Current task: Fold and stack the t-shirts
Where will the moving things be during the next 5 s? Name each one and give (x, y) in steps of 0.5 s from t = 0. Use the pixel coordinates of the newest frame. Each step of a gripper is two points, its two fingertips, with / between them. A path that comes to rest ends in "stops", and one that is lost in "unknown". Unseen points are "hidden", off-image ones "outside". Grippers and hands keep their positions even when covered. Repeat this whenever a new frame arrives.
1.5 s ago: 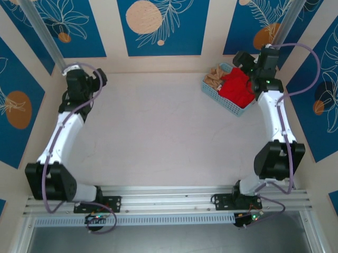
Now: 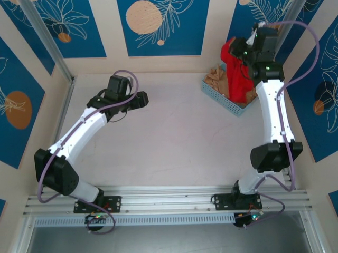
red t-shirt: (238, 71) (183, 86) (170, 120) (187, 116) (188, 87) (162, 112) (149, 129) (149, 129) (152, 125) (160, 105) (164, 93)
robot's left gripper: (131, 102)/(145, 99) (115, 97)/(131, 93) (130, 117)/(142, 116) (144, 116)/(156, 116) (133, 96)/(147, 94) (111, 115)/(128, 111) (134, 114)/(151, 115) (137, 120)/(142, 121) (134, 106)/(134, 106) (124, 89)/(124, 89) (95, 62)/(95, 62)
robot's right gripper: (235, 43)/(235, 43) (196, 31)/(196, 31) (195, 113)/(195, 113) (203, 90)/(203, 90) (174, 55)/(175, 55) (146, 128)/(152, 127) (186, 109)/(193, 113) (182, 113)/(186, 115) (185, 103)/(185, 103) (189, 70)/(190, 70) (200, 49)/(200, 49)

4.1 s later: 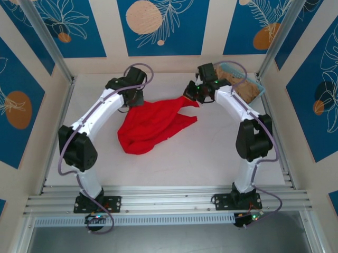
red t-shirt: (154, 123) (161, 100) (165, 92) (169, 83) (163, 91) (152, 114) (153, 114) (153, 114) (152, 114) (151, 118) (153, 124)
robot's left gripper: (132, 102)/(133, 102) (119, 83)/(119, 82) (89, 57)/(90, 57) (100, 49)/(100, 49) (107, 64)/(107, 64) (100, 105)/(110, 100) (86, 135)/(95, 128) (92, 134)/(97, 129) (89, 128)/(89, 128) (80, 128)/(80, 128) (79, 126)/(79, 126)
robot's right gripper: (185, 96)/(185, 96) (193, 63)/(193, 63) (201, 48)/(201, 48) (226, 38)/(226, 38) (199, 27)/(199, 27) (172, 92)/(180, 97) (185, 137)/(192, 143) (185, 137)/(188, 140) (191, 119)/(191, 119) (204, 127)/(204, 127) (191, 112)/(197, 114)

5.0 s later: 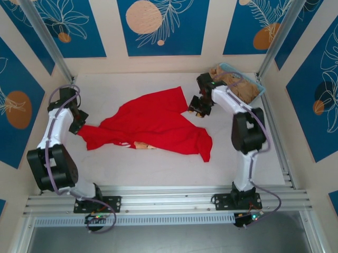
robot's left gripper: (79, 127)/(79, 127) (80, 123)/(80, 123) (81, 122)/(81, 122) (82, 122)/(82, 122) (83, 122)/(83, 122) (84, 121)/(84, 121) (84, 120)/(84, 120) (85, 120)/(85, 120) stops
robot's right gripper: (191, 112)/(197, 115) (202, 140)/(207, 144) (207, 153)/(208, 154) (208, 126)/(212, 129) (196, 154)/(202, 156) (195, 150)/(197, 151) (197, 141)/(197, 141) (199, 163)/(199, 163) (206, 158)/(206, 158) (207, 137)/(207, 137) (204, 125)/(204, 125)

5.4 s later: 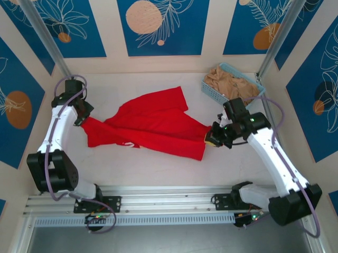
red t-shirt: (155, 125) (161, 131) (160, 128) (160, 128) (160, 128) (160, 127) (160, 118) (149, 100) (143, 94) (140, 74) (130, 67)
robot's left gripper: (83, 116)/(83, 116) (87, 119)/(87, 119) (91, 119)/(91, 119) (93, 119)/(93, 119) (93, 118)/(93, 118) (92, 118)/(92, 118) (84, 94)/(84, 94) (43, 72)/(43, 72) (50, 34)/(50, 34) (47, 16)/(47, 16) (52, 87)/(52, 87)
robot's right gripper: (206, 141)/(206, 141) (205, 151)/(205, 151) (204, 139)/(209, 142) (199, 168)/(204, 170) (196, 165)/(199, 166) (199, 160)/(199, 160) (203, 106)/(203, 106) (221, 64)/(221, 64) (210, 35)/(210, 35) (213, 10)/(213, 10) (200, 46)/(200, 46)

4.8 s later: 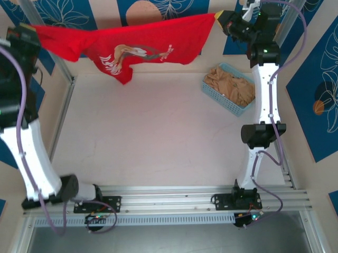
red t-shirt: (129, 44) (132, 103) (144, 113) (156, 122) (158, 125) (158, 126) (155, 127) (143, 130) (145, 129) (148, 126) (144, 120)
robot's left gripper: (28, 27)/(28, 27) (99, 145)/(99, 145) (105, 147)/(105, 147) (109, 157)/(109, 157) (108, 164)/(112, 158) (101, 145)/(107, 135) (100, 144)/(104, 137) (91, 127)/(95, 119) (100, 117)/(103, 112) (101, 110)/(104, 104) (97, 109)/(104, 101)
robot's right gripper: (216, 15)/(216, 16) (197, 102)/(197, 102) (218, 126)/(218, 126) (226, 149)/(226, 149) (229, 159)/(229, 160) (218, 136)/(224, 141) (195, 122)/(200, 124) (184, 106)/(187, 108) (193, 107)/(194, 108) (191, 100)/(193, 102) (191, 100)/(194, 102)

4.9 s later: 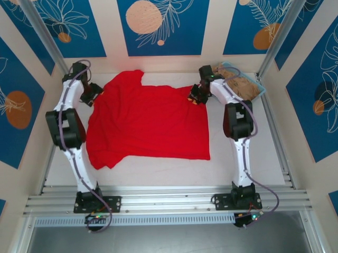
red t-shirt: (144, 120) (144, 120) (144, 120) (144, 120) (144, 120) (144, 121) (144, 122) (144, 122) (146, 114) stops
robot's left gripper: (95, 103)/(102, 95) (105, 175)/(114, 166) (109, 168)/(114, 163) (111, 166)/(113, 164) (116, 166)/(116, 166) (126, 166)/(126, 166) (132, 162)/(139, 153) (103, 155)/(107, 150) (103, 136)/(109, 130) (93, 158)/(100, 150) (101, 164)/(103, 162)
robot's right gripper: (189, 99)/(192, 101) (185, 127)/(189, 131) (184, 133)/(188, 137) (184, 133)/(188, 136) (185, 130)/(189, 134) (186, 131)/(190, 134) (188, 135)/(192, 138) (190, 139)/(194, 141) (192, 124)/(195, 126) (195, 123)/(200, 127) (201, 131)/(206, 135)

